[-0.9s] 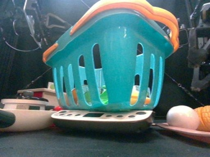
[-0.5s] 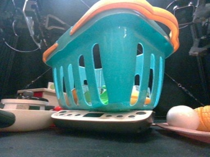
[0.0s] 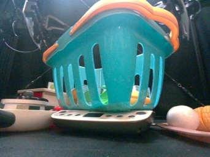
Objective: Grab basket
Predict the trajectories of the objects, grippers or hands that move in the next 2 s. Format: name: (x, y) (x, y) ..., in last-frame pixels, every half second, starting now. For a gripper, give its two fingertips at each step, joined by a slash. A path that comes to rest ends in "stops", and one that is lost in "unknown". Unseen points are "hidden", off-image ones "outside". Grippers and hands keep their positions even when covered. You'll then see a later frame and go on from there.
teal basket with orange handles: (111, 58) (111, 58) (111, 58) (115, 60) (117, 60)
right gripper: (163, 39)/(188, 40) (147, 47)/(171, 43) (134, 56)/(152, 51) (126, 68)/(136, 63) (122, 74)/(126, 70)

